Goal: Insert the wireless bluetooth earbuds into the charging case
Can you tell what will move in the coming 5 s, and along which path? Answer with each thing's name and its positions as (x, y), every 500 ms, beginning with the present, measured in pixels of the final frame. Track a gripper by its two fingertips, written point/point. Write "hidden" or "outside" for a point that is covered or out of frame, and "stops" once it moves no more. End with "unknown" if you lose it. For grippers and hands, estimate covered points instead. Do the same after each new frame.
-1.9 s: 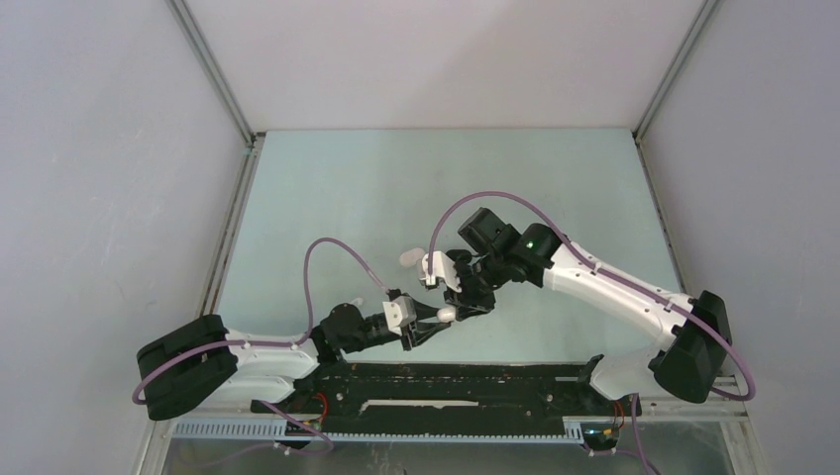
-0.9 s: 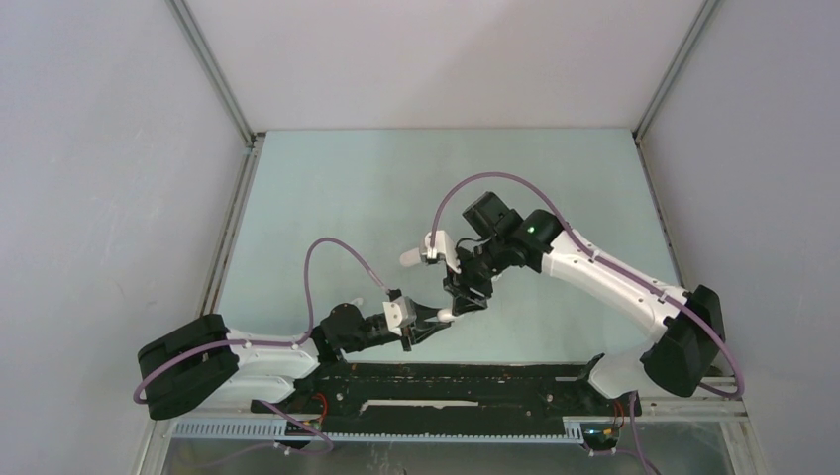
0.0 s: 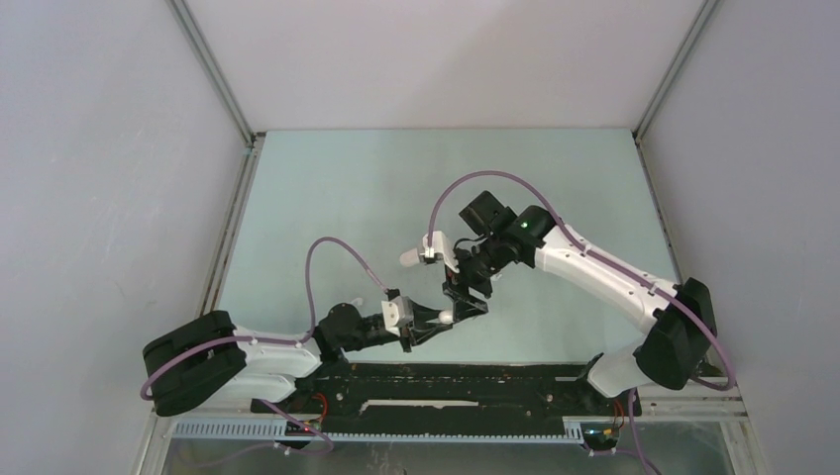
robot's right gripper: (455, 318)/(452, 293) (457, 290)/(458, 270) (488, 278)/(491, 271) (502, 267)/(505, 261) (500, 270)/(503, 263) (492, 283)/(495, 275) (490, 284)/(493, 276) (486, 283)/(488, 277) (486, 283)/(488, 277) (487, 283)/(488, 280) (489, 262)/(490, 257)

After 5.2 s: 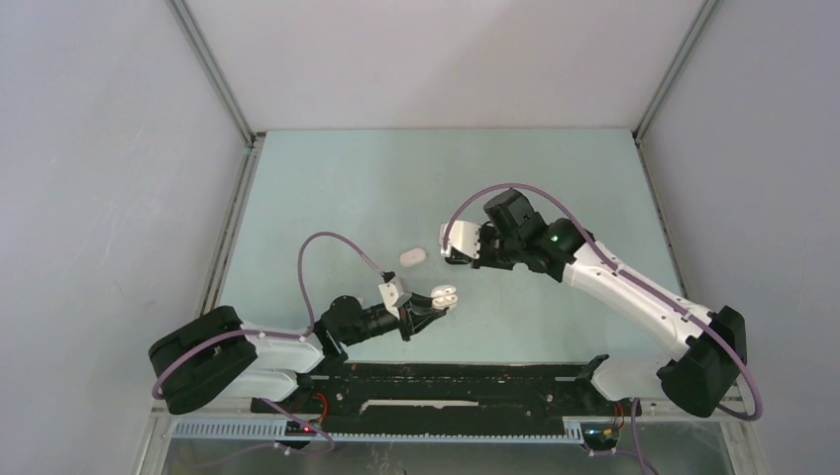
robot's right gripper: (485, 254)/(486, 249) (474, 238)/(473, 233) (463, 272)/(463, 267) (443, 277)/(442, 273) (439, 290)/(438, 285) (439, 291)/(437, 287) (439, 291)/(437, 287) (437, 290)/(435, 286) (434, 294)/(433, 290) (435, 297)/(433, 291) (440, 306)/(433, 287)

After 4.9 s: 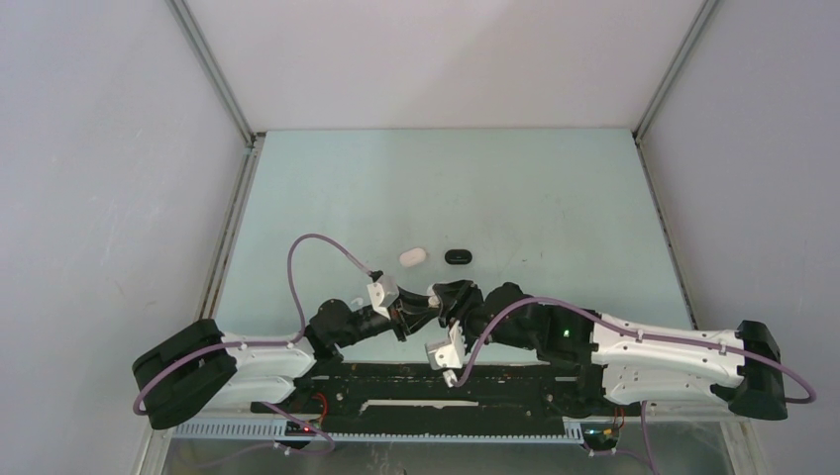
white charging case: (437, 294) (439, 294) (441, 293) (401, 267) (329, 257) (314, 257) (311, 259) (313, 260) (330, 259) (390, 268) (415, 268)
first white earbud: hidden hidden (448, 295) (406, 270) (335, 256) (320, 256) (318, 257) (320, 257) (336, 257) (395, 268) (421, 268)
second white earbud: (357, 302) (357, 302) (357, 302) hidden (357, 302) (357, 302) (357, 302) (373, 303) (443, 300) (514, 281) (518, 285)
robot's left gripper: (441, 302)/(443, 306) (442, 303)/(443, 307) (440, 301)/(442, 305) (402, 274)/(405, 276) (337, 266)/(341, 266) (322, 266)/(326, 265) (319, 267)/(323, 267) (319, 268)/(323, 267) (338, 267)/(342, 267) (392, 277)/(396, 279) (416, 278)/(420, 280)
robot's right gripper: (438, 304)/(433, 288) (453, 290)/(448, 266) (504, 245)/(513, 228) (467, 264)/(474, 253) (401, 286)/(406, 275) (360, 299)/(366, 286) (353, 300)/(357, 290) (359, 301)/(360, 299) (437, 295)/(437, 294) (510, 277)/(511, 277) (515, 278)/(526, 279)

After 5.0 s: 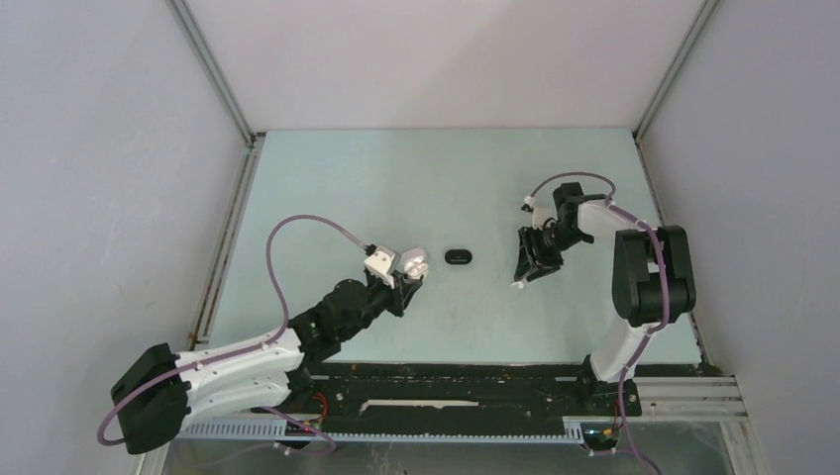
white charging case: (415, 268) (431, 271) (443, 283) (444, 283) (444, 283) (444, 284) (445, 285) (447, 286) (449, 287) (452, 284) (444, 273)
first white earbud: (421, 268) (438, 272) (449, 285) (450, 285) (450, 285) (450, 285) (452, 286) (453, 287) (456, 288) (459, 286) (451, 275)
robot's left gripper: (416, 278)/(420, 280) (433, 279)/(436, 282) (442, 293)/(445, 297) (443, 294)/(445, 297) (443, 293)/(445, 297) (443, 293)/(446, 297) (443, 294)/(446, 298) (444, 295)/(447, 299) (448, 296)/(450, 299) (451, 294)/(454, 297) (443, 280)/(446, 283)
robot's right gripper: (515, 278)/(526, 278) (526, 274)/(533, 271) (518, 281)/(526, 276) (521, 286)/(527, 270) (518, 283)/(519, 269) (515, 283)/(515, 271) (514, 281)/(514, 271) (516, 280)/(516, 276) (521, 270)/(522, 265) (524, 240)/(525, 235) (498, 231)/(499, 226)

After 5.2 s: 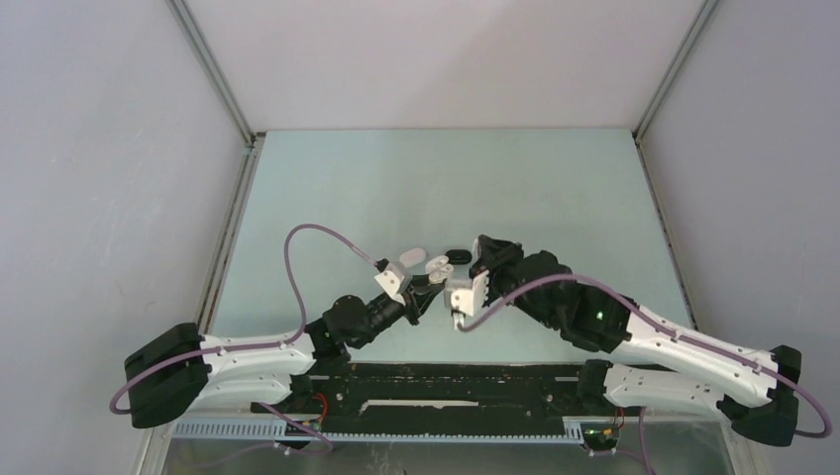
white charging case: (438, 269) (441, 273) (443, 277) (444, 282) (445, 284) (445, 285) (445, 287) (445, 285) (446, 285) (455, 298) (470, 314)
first white earbud: (445, 270) (447, 274) (448, 278) (450, 283) (450, 285) (450, 287) (450, 288) (450, 287) (452, 286) (463, 298) (477, 317)
second white earbud: hidden hidden (454, 270) (453, 273) (453, 276) (453, 278) (453, 279) (454, 279) (457, 282) (467, 296) (481, 316)
robot's left gripper: (440, 278)/(443, 282) (439, 281)/(443, 285) (443, 286)/(446, 290) (446, 293)/(449, 297) (446, 294)/(449, 298) (445, 296)/(448, 300) (445, 295)/(448, 299) (444, 293)/(447, 297) (445, 295)/(448, 299) (451, 303)/(454, 308) (469, 322)/(470, 327)
robot's right gripper: (479, 242)/(479, 238) (461, 269)/(460, 266) (458, 272)/(457, 271) (457, 274)/(456, 272) (457, 278)/(455, 277) (457, 283)/(455, 282) (456, 283)/(454, 283) (461, 286)/(457, 285) (470, 290)/(456, 286) (527, 290)/(521, 249) (524, 319)/(522, 287)

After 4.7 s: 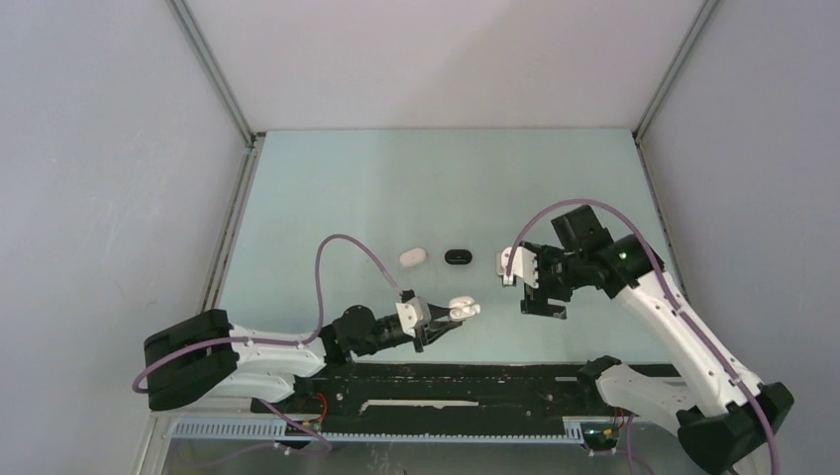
white charging case: (463, 308) (475, 319) (476, 315) (478, 316) stops
first white earbud: (471, 310) (483, 323) (484, 319) (486, 320) stops
second white earbud: (475, 308) (487, 323) (488, 319) (488, 319) (487, 319) (488, 320) stops
robot's left gripper: (460, 315)/(461, 319) (471, 327)/(472, 332) (472, 324)/(472, 328) (473, 324)/(473, 329) (473, 324)/(473, 329) (473, 324)/(474, 329) stops
robot's right gripper: (532, 310)/(530, 272) (513, 321)/(509, 294) (498, 319)/(495, 294) (492, 320)/(488, 294) (490, 326)/(485, 300) (494, 327)/(488, 299) (492, 328)/(487, 301) (488, 328)/(482, 302) (498, 316)/(495, 286) (503, 324)/(500, 310) (497, 325)/(493, 299)

